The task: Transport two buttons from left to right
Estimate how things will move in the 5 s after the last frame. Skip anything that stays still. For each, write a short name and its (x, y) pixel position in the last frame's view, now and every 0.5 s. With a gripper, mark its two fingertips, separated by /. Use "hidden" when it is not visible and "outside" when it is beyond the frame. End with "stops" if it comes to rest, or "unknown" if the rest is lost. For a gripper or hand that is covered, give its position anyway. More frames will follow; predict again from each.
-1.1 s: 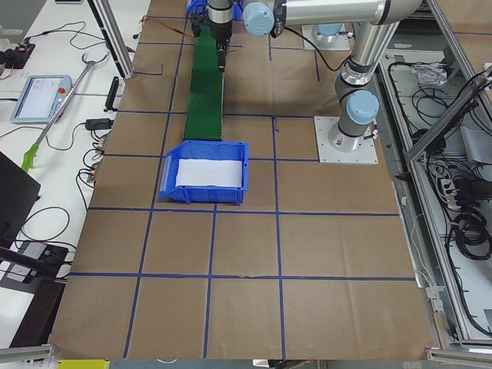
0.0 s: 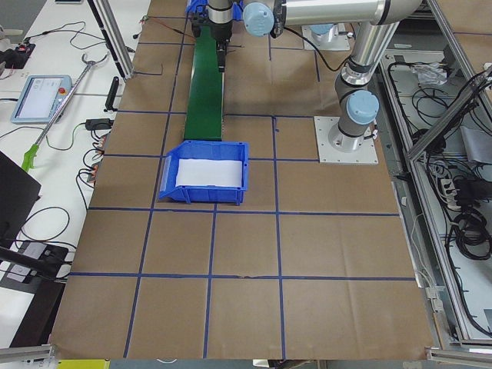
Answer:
robot's right gripper: outside outside (211, 0)/outside outside outside outside outside outside stops

